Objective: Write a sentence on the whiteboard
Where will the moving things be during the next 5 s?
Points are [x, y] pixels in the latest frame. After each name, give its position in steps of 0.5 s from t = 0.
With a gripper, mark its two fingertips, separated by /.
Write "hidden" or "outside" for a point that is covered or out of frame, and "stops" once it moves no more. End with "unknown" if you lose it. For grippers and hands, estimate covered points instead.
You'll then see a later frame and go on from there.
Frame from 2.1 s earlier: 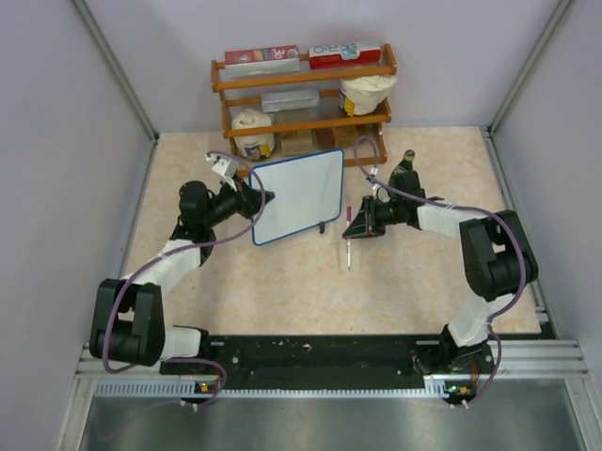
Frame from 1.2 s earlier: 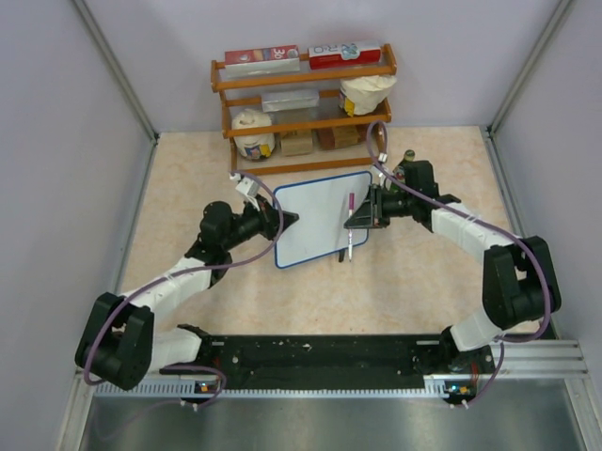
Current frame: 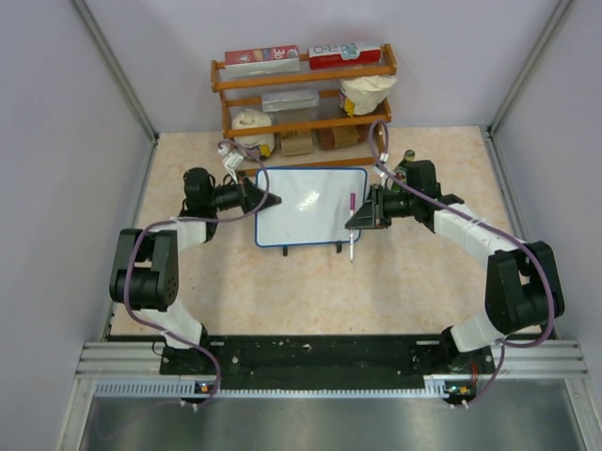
robot's left gripper: [279, 199]/[279, 199] [271, 195]/[272, 195] [268, 194]/[269, 194] [263, 196]/[268, 196] [259, 198]/[267, 198] [270, 204]/[277, 205] [265, 208]/[273, 210] [259, 210]/[267, 212] [250, 214]/[265, 218] [237, 203]/[263, 210] [266, 239]/[293, 247]

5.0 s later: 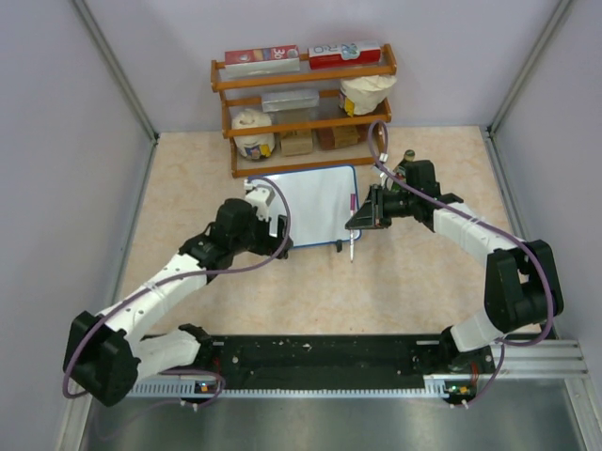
blue-framed whiteboard: [304, 208] [304, 208] [304, 208] [305, 207] [308, 207] [309, 213] [316, 235] [320, 248] [328, 256] stops
white marker with magenta cap: [352, 227] [352, 228] [353, 228] [353, 228] [353, 228] [353, 229] [356, 233] [359, 241] [361, 244] stops
robot's left gripper: [265, 236]/[292, 244] [274, 266]/[299, 269] [278, 261]/[297, 262] [283, 256]/[292, 257] [286, 255]/[291, 255] [289, 261]/[293, 261] [292, 284]/[296, 284] [296, 298]/[300, 298] [303, 306]/[308, 306] [309, 314]/[324, 317] [315, 319]/[332, 323]
robot's right gripper: [346, 226]/[347, 227] [346, 227]/[347, 227] [347, 227]/[348, 227] [347, 227]/[348, 227] [347, 227]/[348, 228] [347, 226]/[348, 227] [349, 231]/[350, 232] [353, 240]/[354, 240] stops

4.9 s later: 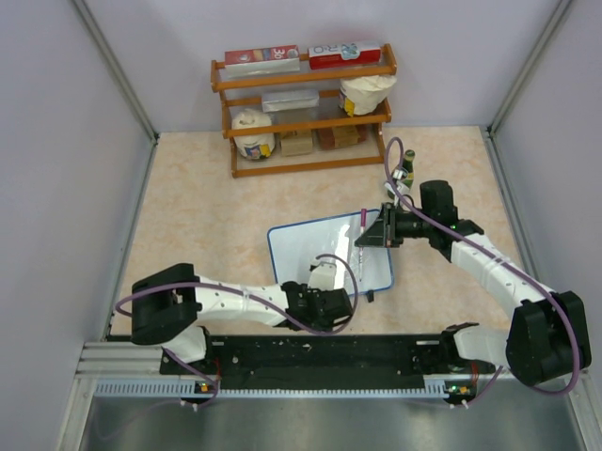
white marker with magenta cap: [362, 244] [363, 243] [368, 240] [380, 239] [389, 238] [361, 242] [332, 237] [329, 231] [327, 226] [325, 224] [332, 233]
robot's left gripper: [312, 318]/[328, 321] [311, 303]/[336, 312] [281, 243]/[304, 244] [240, 238]/[258, 233] [251, 249]/[265, 247] [251, 247]/[264, 247] [290, 254]/[301, 271] [324, 258]/[333, 273] [326, 260]/[327, 261] [323, 262]/[323, 263] [325, 275]/[325, 276]
robot's right gripper: [355, 243]/[356, 243] [356, 242]/[357, 242] [362, 235]/[363, 235] [375, 241]/[376, 240] [384, 235]/[386, 235] [353, 241]/[355, 241] [324, 235]/[325, 234] [319, 230]/[320, 229] [320, 232]/[325, 227] [325, 241]/[336, 221] [322, 254]/[323, 244]

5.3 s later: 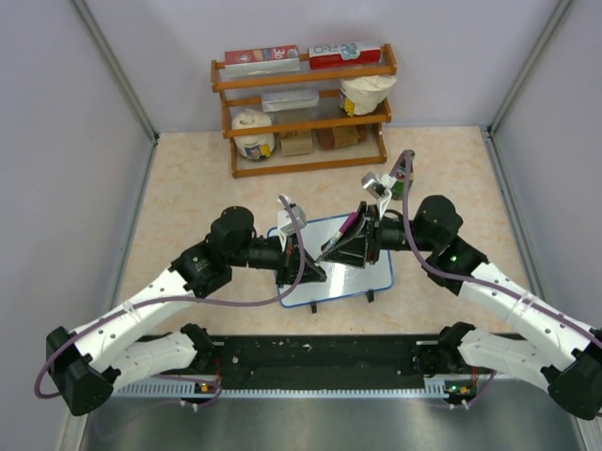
white marker with magenta cap: [336, 239] [335, 239] [340, 238] [348, 238] [350, 236] [338, 226] [323, 220] [318, 218] [316, 219] [319, 222] [322, 226]
robot's left gripper: [326, 276]/[326, 277] [327, 278]/[327, 279] [313, 254]/[323, 276] [253, 239]/[275, 244] [251, 248]/[266, 246] [273, 244]/[282, 247] [282, 249]/[285, 251] [286, 254]/[286, 254] stops
robot's right gripper: [321, 255]/[321, 248] [319, 251]/[320, 250] [325, 248]/[325, 247] [339, 240]/[340, 240] [344, 237]/[345, 236] [325, 231]/[326, 230] [313, 222]/[314, 222] [306, 221]/[307, 220] [305, 219]/[306, 218] [307, 223]/[308, 222] [311, 229]/[312, 228]

